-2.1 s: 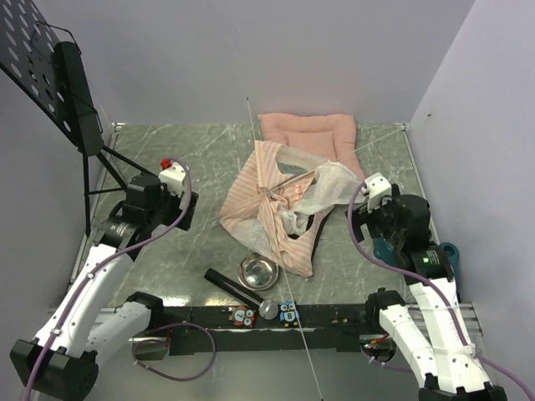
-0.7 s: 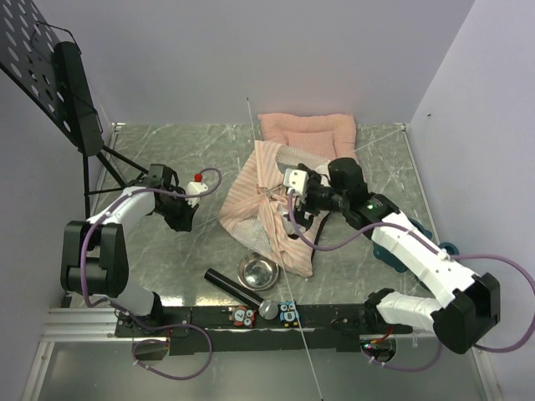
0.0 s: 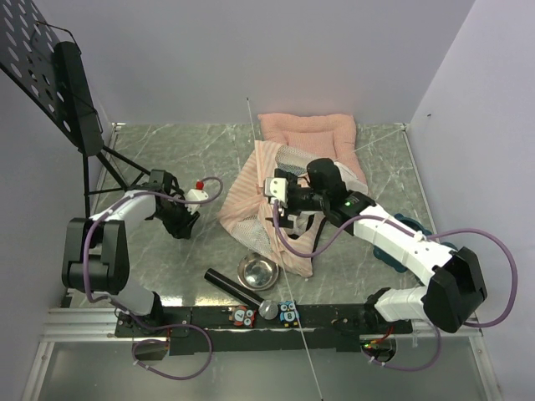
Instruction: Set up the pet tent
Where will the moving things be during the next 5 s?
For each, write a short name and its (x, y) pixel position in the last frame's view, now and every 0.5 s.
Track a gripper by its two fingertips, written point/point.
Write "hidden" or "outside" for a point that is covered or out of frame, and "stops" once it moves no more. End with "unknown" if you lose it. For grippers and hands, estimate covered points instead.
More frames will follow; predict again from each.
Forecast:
pink striped pet tent with poles: (284, 200) (285, 193) (285, 181) (282, 173) (275, 184) (270, 194) (266, 204) (270, 207) (277, 208) (287, 205) (289, 205)
robot's left gripper: (186, 232)/(189, 237) (198, 223)/(198, 223) (217, 222)/(217, 222) (221, 220)/(221, 220) (216, 225)/(216, 225) (192, 220)/(192, 220) (190, 212)/(190, 212) (194, 214)/(194, 214) (188, 178)/(210, 206) (203, 196)/(222, 219) (223, 196)/(237, 216)
robot's right gripper: (265, 218)/(267, 187) (255, 219)/(253, 191) (237, 215)/(233, 195) (231, 213)/(226, 199) (221, 213)/(217, 200) (221, 205)/(219, 200) (213, 221)/(206, 199) (198, 208)/(198, 208) (216, 182)/(216, 182) (236, 164)/(236, 164) (240, 162)/(240, 162)

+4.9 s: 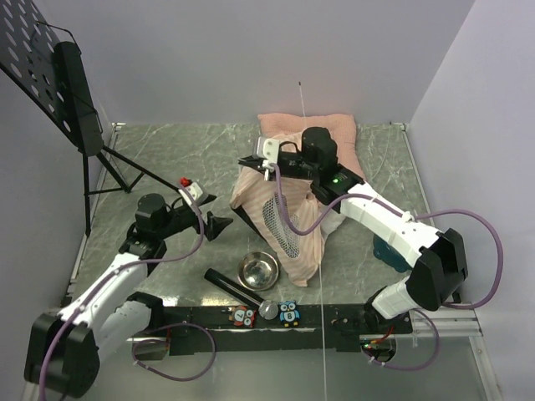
pink striped pet tent with poles: (288, 205) (293, 206) (293, 210) (293, 212) (292, 212) (283, 214) (281, 216) stops
robot's left gripper: (217, 198)/(232, 219) (238, 203)/(239, 205) (226, 207)/(226, 208) (222, 213)/(222, 213) (221, 212)/(221, 212) (218, 207)/(218, 208) (218, 208)/(218, 208) (218, 208)/(218, 208) (218, 208)/(218, 208) (217, 209)/(217, 210) (208, 209)/(209, 210)
robot's right gripper: (239, 161)/(239, 161) (246, 161)/(246, 161) (261, 189)/(261, 189) (261, 198)/(261, 198) (258, 198)/(258, 198) (249, 206)/(247, 196) (240, 205)/(239, 195) (239, 231)/(236, 222) (228, 246)/(223, 236) (224, 244)/(224, 243) (240, 226)/(240, 226)

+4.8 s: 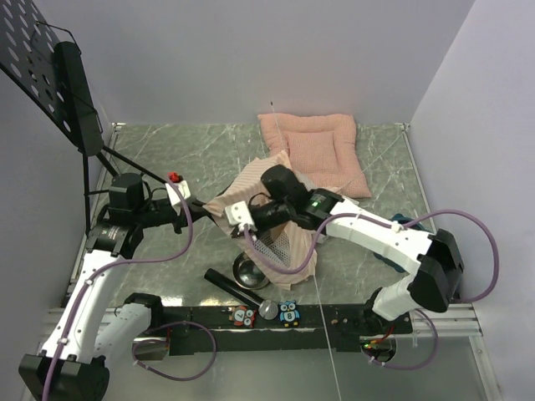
robot's left gripper: (211, 209)/(211, 210) (209, 209)/(209, 210) (209, 209)/(209, 209) (209, 209)/(209, 210) (209, 212)/(209, 212) (209, 211)/(209, 212) (204, 210)/(206, 215) (202, 203)/(206, 218) (215, 204)/(217, 214) (217, 206)/(218, 215) (223, 214)/(223, 214)
robot's right gripper: (232, 236)/(232, 236) (243, 218)/(243, 218) (241, 220)/(241, 220) (239, 219)/(239, 219) (238, 219)/(238, 219) (232, 213)/(232, 213) (228, 214)/(228, 214) stops

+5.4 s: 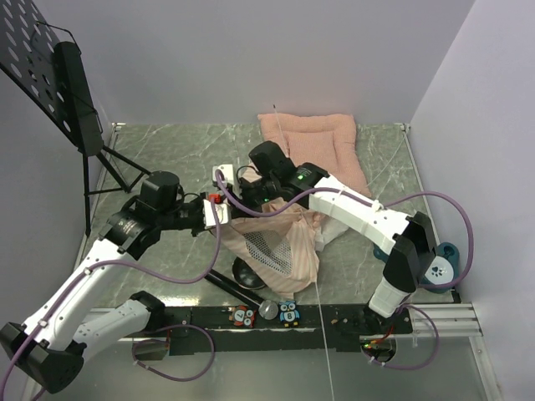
pink striped pet tent with poles: (279, 226) (279, 226) (279, 226) (278, 226) (279, 226) (279, 225) (274, 221) (269, 218) (268, 216) (268, 209) (270, 199)
robot's left gripper: (229, 216)/(229, 216) (227, 216)/(227, 216) (233, 213)/(233, 213) (215, 208)/(217, 220) (220, 208)/(221, 213) (228, 215)/(228, 216) (213, 215)/(213, 215) (201, 217)/(201, 217) (202, 217)/(202, 217) (200, 215)/(200, 215) (195, 207)/(195, 207)
robot's right gripper: (229, 217)/(229, 216) (238, 217)/(238, 217) (239, 218)/(239, 218) (236, 216)/(236, 216) (236, 217)/(236, 217) (236, 219)/(236, 219) (246, 212)/(246, 210) (278, 199)/(281, 184) (284, 200)/(286, 182) (300, 192)/(300, 189) (317, 178)/(317, 175)

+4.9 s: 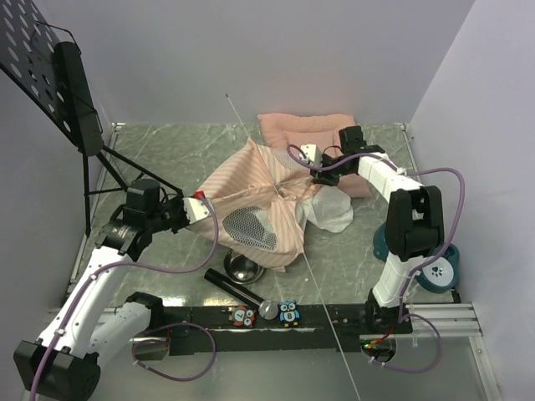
pink striped pet tent with poles: (269, 203) (277, 173) (274, 170) (269, 169) (261, 179) (255, 181) (252, 179) (250, 177) (253, 170) (254, 168) (275, 155)
robot's left gripper: (197, 209)/(197, 209) (191, 178)/(205, 203) (220, 148)/(234, 178) (244, 157)/(250, 178) (283, 164)/(285, 172) (288, 159)/(290, 167) (289, 169)/(289, 169) (273, 156)/(273, 156) (280, 149)/(280, 149) (281, 149)/(281, 149) (271, 145)/(271, 145)
robot's right gripper: (315, 182)/(316, 179) (342, 141)/(343, 138) (343, 139)/(344, 137) (335, 153)/(335, 151) (325, 159)/(325, 158) (320, 165)/(320, 164) (316, 166)/(317, 165) (328, 152)/(345, 132) (326, 153)/(348, 140) (320, 129)/(332, 121) (347, 101)/(347, 101)

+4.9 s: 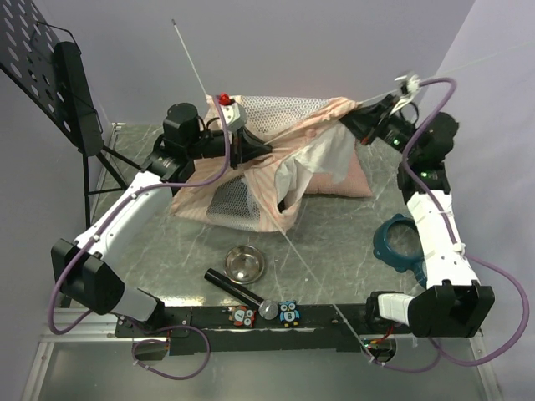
pink striped pet tent with poles: (262, 163) (317, 131) (362, 130) (378, 148) (366, 181) (354, 196) (346, 213) (340, 222) (338, 226) (335, 231) (341, 232)
robot's left gripper: (270, 148)/(270, 148) (289, 120)/(289, 120) (348, 131)/(348, 131) (360, 142)/(363, 153) (299, 189)/(303, 212) (260, 107)/(264, 149) (265, 42)/(268, 74) (283, 46)/(282, 66) (254, 47)/(254, 51) (263, 98)/(263, 98) (271, 171)/(271, 171)
robot's right gripper: (340, 111)/(340, 111) (389, 61)/(389, 61) (399, 45)/(399, 45) (348, 77)/(348, 76) (339, 129)/(340, 129) (322, 145)/(323, 145) (295, 175)/(296, 174) (280, 196)/(280, 196) (278, 201)/(278, 201) (272, 215)/(272, 215) (263, 226)/(263, 226)

